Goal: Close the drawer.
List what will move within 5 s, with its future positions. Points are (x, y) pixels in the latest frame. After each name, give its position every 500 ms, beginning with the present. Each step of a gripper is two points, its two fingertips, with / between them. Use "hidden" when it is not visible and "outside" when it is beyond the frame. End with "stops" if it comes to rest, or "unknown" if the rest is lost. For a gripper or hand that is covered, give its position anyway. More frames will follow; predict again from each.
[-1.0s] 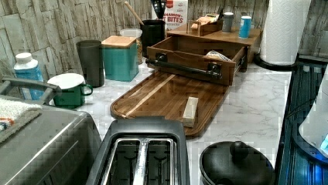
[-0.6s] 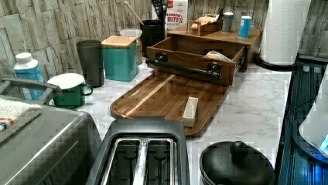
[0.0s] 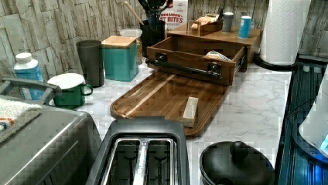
wooden drawer with black handle: (196, 58) (196, 58) (196, 58) (196, 58) (196, 58) (197, 57) (202, 54) (207, 51) (210, 48) stops
black robot gripper: (155, 37)/(158, 36) (159, 51)/(163, 50) (160, 64)/(163, 63) (165, 78)/(169, 77) (172, 83)/(175, 82) (176, 80)/(179, 80) (181, 71)/(185, 71) (187, 64)/(191, 63) (193, 59)/(196, 58) stops

